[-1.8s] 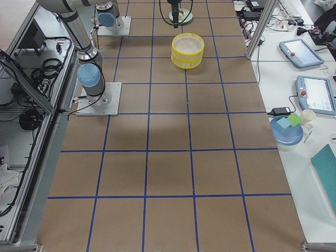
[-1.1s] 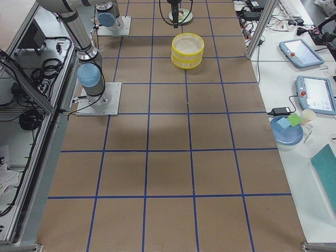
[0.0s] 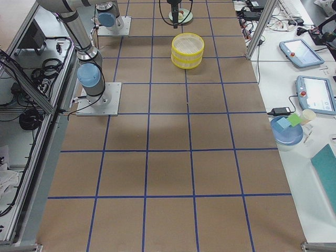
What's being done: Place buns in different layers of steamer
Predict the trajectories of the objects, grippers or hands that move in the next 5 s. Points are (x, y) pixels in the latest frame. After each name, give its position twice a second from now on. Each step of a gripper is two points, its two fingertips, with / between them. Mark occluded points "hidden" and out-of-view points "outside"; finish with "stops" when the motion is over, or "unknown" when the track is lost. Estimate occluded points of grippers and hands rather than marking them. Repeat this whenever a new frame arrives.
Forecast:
yellow steamer layer: (188, 47) (188, 47) (188, 47) (188, 47) (188, 47) (188, 46) (187, 45) (186, 43) (180, 42) (177, 45) (174, 48)
robot's left gripper: outside outside outside outside (180, 3)/(180, 8) (181, 9)/(181, 13) (182, 12)/(182, 16) (182, 14)/(181, 18) stops
robot's right gripper: (175, 19)/(176, 29) (175, 19)/(176, 29) (175, 21)/(175, 30) (174, 34)/(174, 44) (185, 46)/(185, 55) (186, 53)/(186, 59) (186, 57)/(186, 58) (186, 54)/(186, 54) (181, 51)/(181, 52) (177, 61)/(177, 62) (176, 62)/(176, 63)

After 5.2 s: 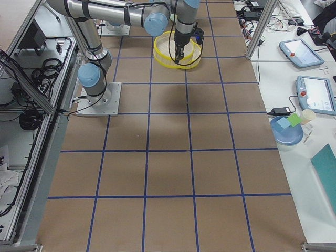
robot's left gripper: (181, 15)/(181, 19) (180, 16)/(180, 18) (184, 15)/(184, 15) (190, 14)/(191, 15) (195, 23)/(195, 23) (195, 35)/(195, 35) (193, 42)/(193, 42) (190, 43)/(191, 44) (190, 37)/(194, 39) (196, 17)/(198, 21) outside/(194, 5)

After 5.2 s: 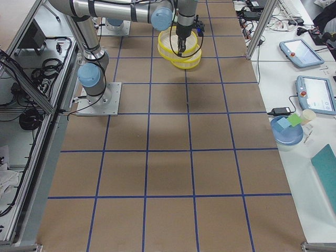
yellow steamer layer: (177, 44) (182, 44) (186, 44) stops
robot's left gripper: outside/(191, 2) (184, 4)/(182, 8) (182, 9)/(180, 13) (181, 12)/(179, 16) (180, 15)/(179, 17) (181, 14)/(181, 15) (183, 12)/(183, 12) (186, 11)/(186, 12) (190, 11)/(190, 12) (191, 14)/(191, 15) (191, 25)/(192, 25)
robot's right gripper: (179, 55)/(179, 56) (188, 50)/(188, 50) (188, 52)/(188, 53) (187, 54)/(187, 55) (187, 55)/(187, 56) (188, 56)/(188, 57) (188, 56)/(188, 57) (187, 57)/(187, 58) (187, 51)/(188, 57) (182, 33)/(183, 42) (171, 28)/(172, 36)

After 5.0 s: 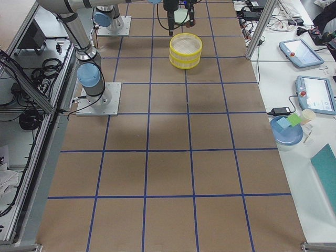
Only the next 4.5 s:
brown bun: (191, 24) (191, 31) (192, 38) (193, 41) stops
robot's left gripper: (191, 26)/(192, 26) (190, 33)/(190, 34) (190, 31)/(191, 33) (189, 16)/(191, 21) outside/(184, 6) outside outside stops

